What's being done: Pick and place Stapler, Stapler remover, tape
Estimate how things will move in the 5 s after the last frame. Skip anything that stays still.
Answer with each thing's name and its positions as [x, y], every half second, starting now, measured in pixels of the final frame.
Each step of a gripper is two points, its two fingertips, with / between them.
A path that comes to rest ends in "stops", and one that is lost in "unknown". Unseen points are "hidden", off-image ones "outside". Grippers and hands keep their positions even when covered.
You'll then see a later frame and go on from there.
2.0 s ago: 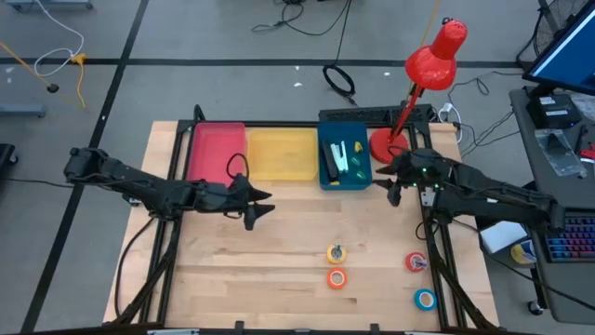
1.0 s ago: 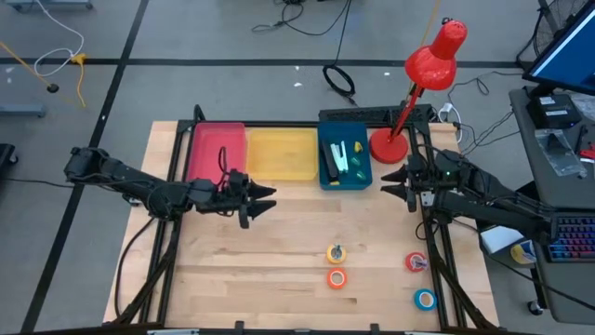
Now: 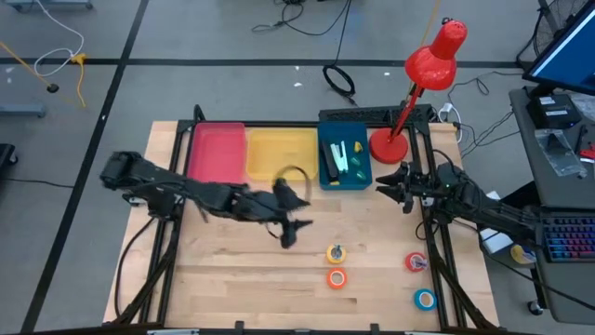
robot's left gripper: [311, 206]/[315, 222] [337, 232]/[337, 249] [339, 237]/[339, 252] [336, 237]/[335, 252] [335, 236]/[334, 250] [338, 236]/[336, 251] [338, 239]/[337, 247] [338, 245]/[338, 245] stops

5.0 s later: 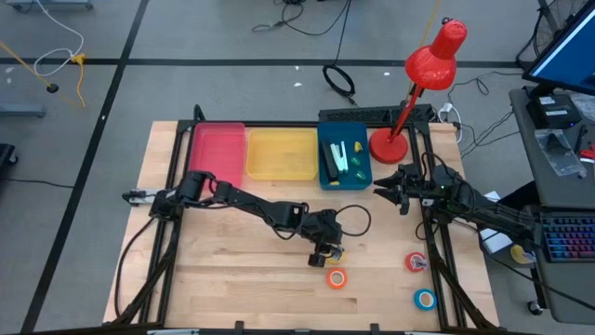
robot's left gripper: [340, 244]/[339, 250] [339, 248]/[339, 248] [340, 247]/[340, 248] [342, 238]/[341, 246] [344, 242]/[341, 251] [343, 244]/[339, 253] [332, 247]/[330, 256] [334, 248]/[331, 257] [335, 251]/[332, 258] [334, 256]/[334, 256] [339, 240]/[338, 240]

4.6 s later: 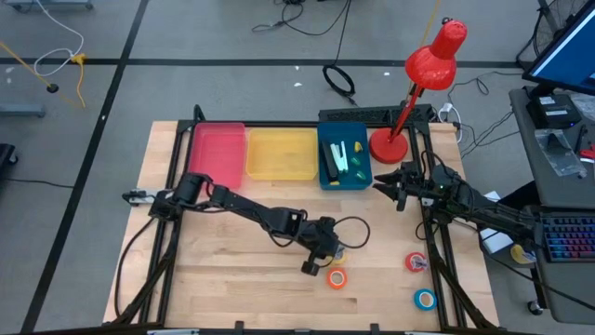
white staple remover: [338, 251] hidden hidden hidden [218, 157] [218, 158] [221, 160] hidden [222, 159] stops
robot's left gripper: [334, 254]/[334, 255] [337, 229]/[337, 230] [276, 167]/[276, 167] [220, 154]/[220, 154] [217, 159]/[217, 159] [219, 159]/[219, 159] [218, 158]/[221, 161] [246, 159]/[252, 164] [304, 200]/[306, 209] [313, 213]/[315, 220] [298, 219]/[302, 224]
robot's right gripper: [373, 185]/[375, 178] [373, 185]/[375, 178] [374, 184]/[375, 178] [374, 184]/[375, 178] [374, 184]/[374, 179] [374, 184]/[374, 179] [374, 184]/[374, 179] [374, 184]/[374, 179] [374, 183]/[374, 180] [394, 194]/[387, 191] [415, 201]/[407, 197]

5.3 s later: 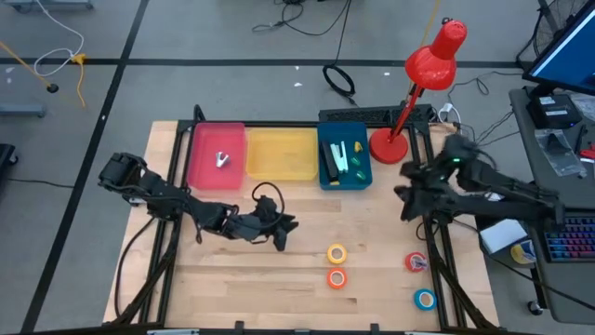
robot's left gripper: [296, 218]/[300, 223] [294, 212]/[298, 218] [292, 212]/[297, 217] [291, 212]/[296, 217] [291, 207]/[296, 212] stops
robot's right gripper: [405, 218]/[403, 218] [405, 233]/[405, 233] [404, 235]/[404, 235] [423, 261]/[423, 261] [426, 261]/[426, 261] [424, 262]/[424, 262] [418, 262]/[424, 257] [412, 260]/[419, 253] [412, 261]/[418, 254] stops

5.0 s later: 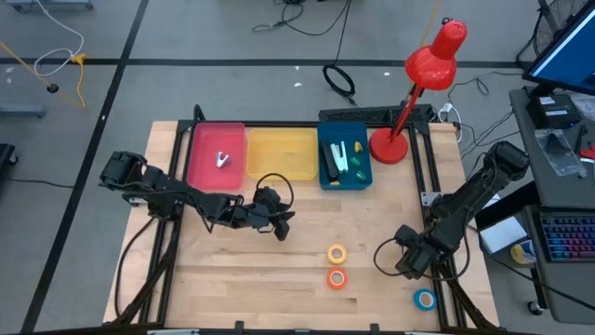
purple staple remover: hidden hidden hidden [403, 260] [349, 227] [337, 225] [325, 223] [316, 222] [312, 222] hidden hidden
robot's left gripper: [292, 207]/[296, 213] [292, 207]/[296, 213] [292, 207]/[297, 213] [300, 210]/[303, 216] [307, 206]/[310, 213] [311, 213]/[312, 224] [316, 217]/[317, 227] [319, 219]/[320, 225] [313, 224]/[313, 227] [266, 195]/[267, 197] [219, 161]/[220, 162]
robot's right gripper: [413, 257]/[414, 256] [416, 255]/[416, 255] [422, 255]/[422, 255] [399, 256]/[399, 256] [349, 221]/[349, 221] [331, 216]/[331, 216] [320, 214]/[320, 214] [317, 215]/[317, 215] [318, 219]/[318, 219] [318, 210]/[317, 210] [319, 205]/[316, 204]

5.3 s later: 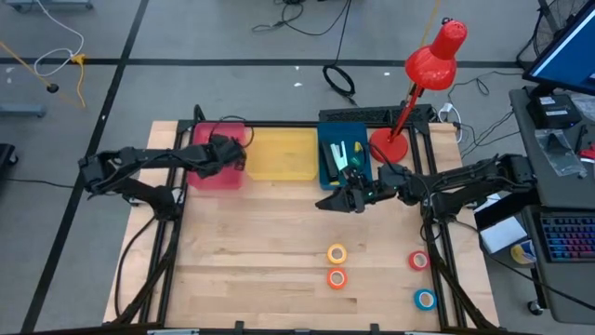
robot's left gripper: [222, 154]/[224, 154] [217, 144]/[219, 145] [209, 145]/[212, 145] [207, 143]/[214, 144] [204, 142]/[219, 146] [236, 147]/[247, 152] [251, 177]/[258, 186] [262, 193]/[269, 205] [265, 200]/[271, 213] stops
robot's right gripper: [318, 205]/[316, 204] [318, 205]/[316, 204] [318, 205]/[316, 204] [318, 205]/[316, 204] [318, 203]/[316, 202] [325, 220]/[321, 218] [344, 259]/[341, 254] [353, 264]/[350, 257] [341, 257]/[340, 249] [337, 252]/[336, 243] [336, 253]/[336, 244]

